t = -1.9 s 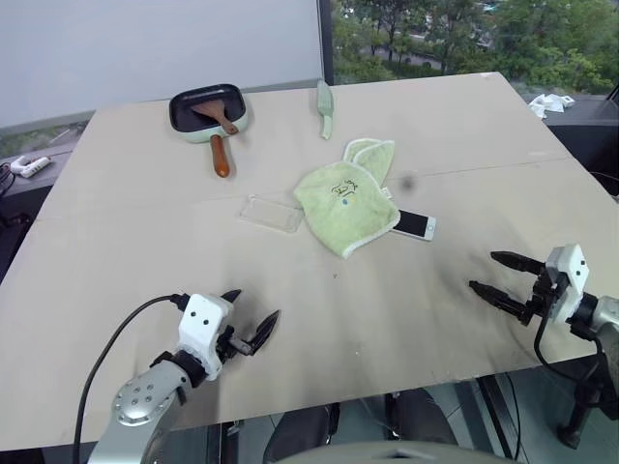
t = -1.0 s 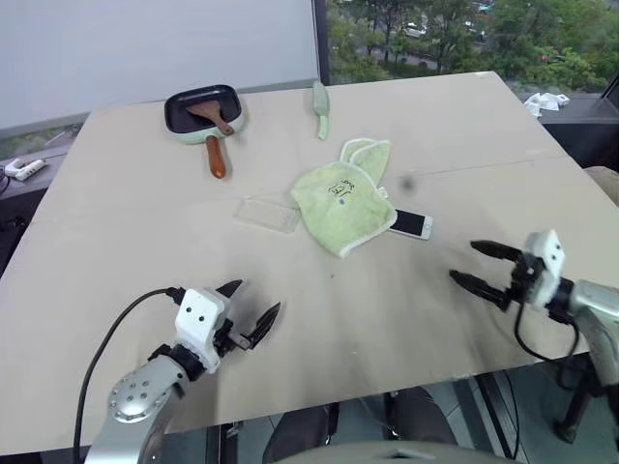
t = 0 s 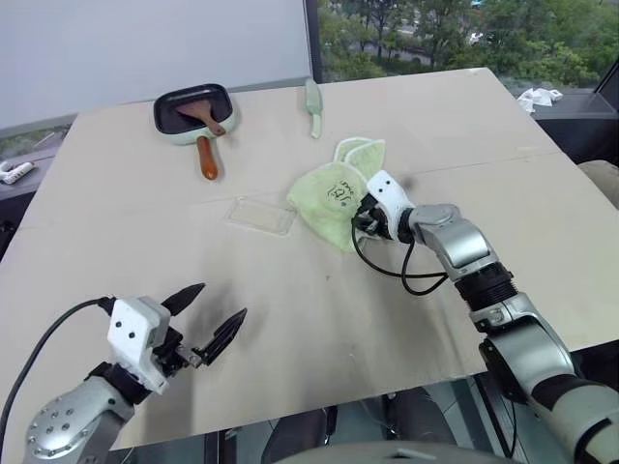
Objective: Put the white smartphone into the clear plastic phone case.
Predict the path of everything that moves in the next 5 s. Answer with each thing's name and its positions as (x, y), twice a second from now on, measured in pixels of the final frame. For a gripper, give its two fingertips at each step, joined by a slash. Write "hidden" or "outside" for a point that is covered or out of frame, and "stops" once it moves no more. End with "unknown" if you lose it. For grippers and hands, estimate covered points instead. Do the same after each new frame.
light green towel: (339, 195) (427, 178) (486, 174) (492, 181) (508, 189) (501, 186) (496, 185) (501, 188) (501, 188) (500, 188) (494, 184)
clear plastic phone case: (262, 216) (261, 216) (258, 216) (259, 216) (272, 211) (266, 214) (270, 219) (299, 246) (350, 276) (345, 279) (341, 280)
left gripper: (205, 283)/(247, 308) (255, 251)/(293, 280) (284, 230)/(319, 261) (282, 233)/(317, 263) (251, 215)/(281, 244) (265, 208)/(281, 239) (284, 228)/(288, 241) (320, 259)/(322, 263) (373, 275)/(376, 289) (354, 226)/(367, 272) (312, 230)/(332, 274)
right gripper: (354, 215)/(351, 221) (460, 180)/(459, 186) (548, 166)/(541, 176) (585, 169)/(561, 190) (459, 237)/(450, 280) (432, 238)/(412, 281) (439, 236)/(416, 277) (451, 250)/(431, 293) (465, 256)/(449, 301) (459, 224)/(442, 267) (440, 215)/(426, 253)

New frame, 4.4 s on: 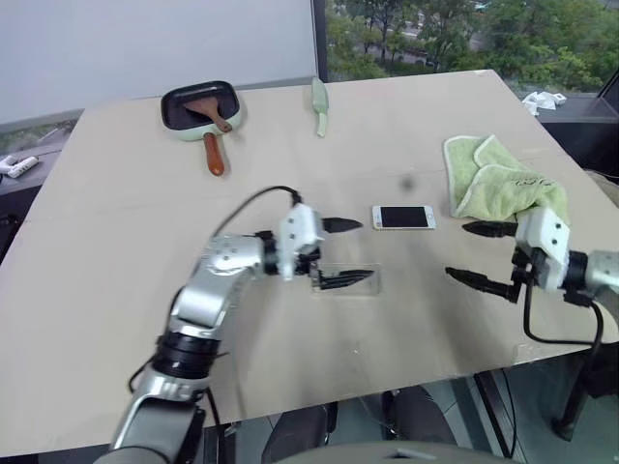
light green towel: (501, 188) (495, 185) (489, 181) (485, 178) (485, 178) (488, 179) (487, 178) (485, 178) (485, 178) (489, 178) (493, 181)
white smartphone: (403, 218) (398, 216) (394, 215) (388, 216) (385, 217) (387, 217) (386, 218) (383, 218) (372, 225) (360, 233) (354, 257)
clear plastic phone case: (346, 279) (342, 280) (337, 280) (334, 281) (333, 281) (336, 281) (335, 281) (334, 280) (333, 280) (335, 280) (339, 280)
left gripper: (363, 225)/(374, 272) (321, 229)/(339, 273) (278, 233)/(303, 275) (245, 238)/(274, 279) (245, 242)/(273, 283) (249, 244)/(274, 284) (253, 241)/(276, 280) (258, 236)/(279, 276) (259, 233)/(279, 273) (261, 229)/(280, 269) (288, 229)/(305, 270)
right gripper: (462, 226)/(445, 270) (444, 217)/(429, 256) (426, 208)/(413, 241) (408, 203)/(399, 233) (403, 207)/(396, 234) (382, 213)/(382, 241) (392, 211)/(389, 240) (410, 206)/(400, 236) (398, 212)/(392, 242) (387, 219)/(384, 251) (380, 238)/(379, 273)

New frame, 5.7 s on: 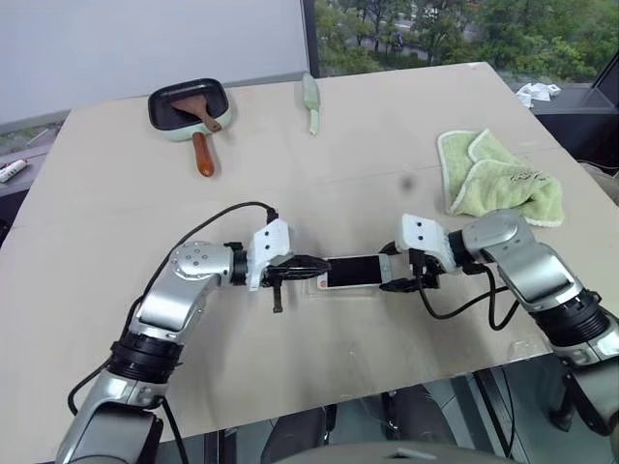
light green towel: (495, 182) (495, 182) (494, 183) (493, 184) (490, 187) (488, 188) (486, 189) (478, 188) (476, 188) (483, 189) (489, 192)
white smartphone: (354, 271) (356, 275) (356, 276) (355, 276) (354, 277) (352, 280) (350, 281) (345, 282) (343, 281) (344, 286) (348, 286)
left gripper: (330, 264)/(331, 268) (335, 273)/(334, 277) (338, 274)/(336, 278) (339, 274)/(337, 278) (336, 267)/(334, 271) (333, 267)/(331, 271) (331, 270)/(329, 274) (324, 272)/(322, 276) (321, 272)/(320, 276) (323, 273)/(322, 276) (326, 274)/(324, 277)
right gripper: (379, 252)/(379, 287) (382, 257)/(381, 291) (381, 259)/(380, 293) (380, 260)/(379, 294) (379, 261)/(378, 295) (378, 263)/(377, 296) (375, 265)/(374, 298) (370, 265)/(369, 297) (368, 262)/(368, 294) (348, 271)/(346, 318) (350, 246)/(354, 288)

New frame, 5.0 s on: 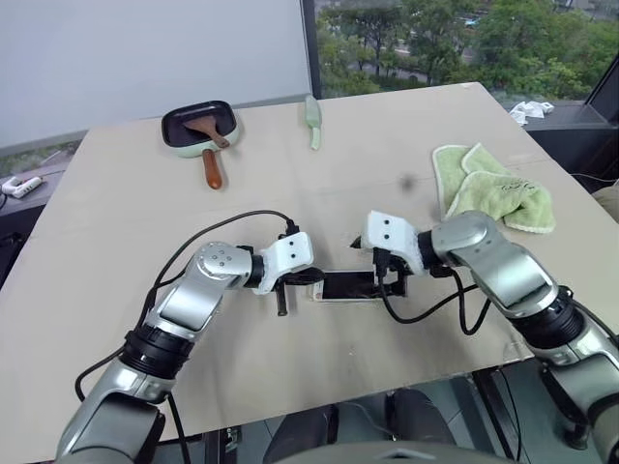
light green towel: (489, 192) (489, 192) (495, 192) (500, 191) (502, 190) stops
white smartphone: (348, 286) (348, 287) (351, 286) (353, 285) (354, 284) (356, 283) stops
left gripper: (326, 274)/(324, 277) (323, 276)/(322, 279) (324, 282)/(324, 286) (325, 289)/(325, 293) (325, 291)/(324, 295) (316, 287)/(316, 290) (300, 284)/(300, 287) (307, 278)/(307, 281) (312, 277)/(312, 280) stops
right gripper: (350, 246)/(354, 288) (356, 270)/(355, 274) (360, 265)/(359, 269) (364, 261)/(364, 265) (373, 260)/(373, 264) (388, 271)/(387, 275) (398, 276)/(398, 280) (404, 278)/(404, 282) (402, 279)/(402, 283) (395, 280)/(395, 284) (391, 281)/(391, 285)

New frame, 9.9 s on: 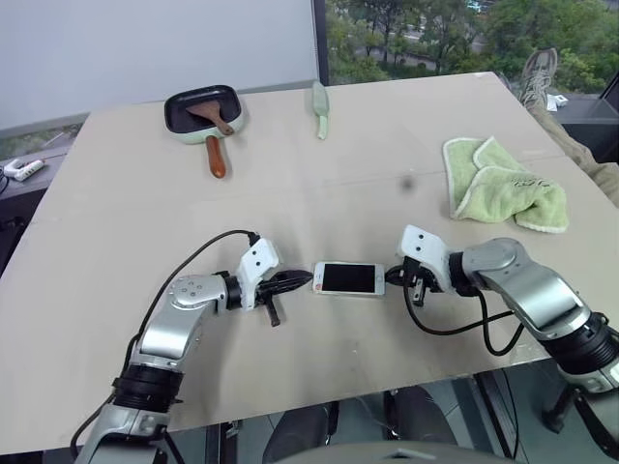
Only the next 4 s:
left gripper: (313, 274)/(313, 277) (311, 260)/(312, 263) (322, 267)/(322, 271) (332, 275)/(332, 278) (334, 277)/(334, 281) (333, 278)/(333, 282) (332, 278)/(332, 282) (332, 278)/(332, 282) (312, 255)/(314, 258)
right gripper: (384, 275)/(384, 278) (399, 249)/(399, 253) (389, 259)/(389, 263) (379, 270)/(379, 273) (375, 276)/(375, 279) (377, 285)/(377, 289) (374, 299)/(373, 303) (368, 280)/(368, 284) (386, 270)/(380, 285)

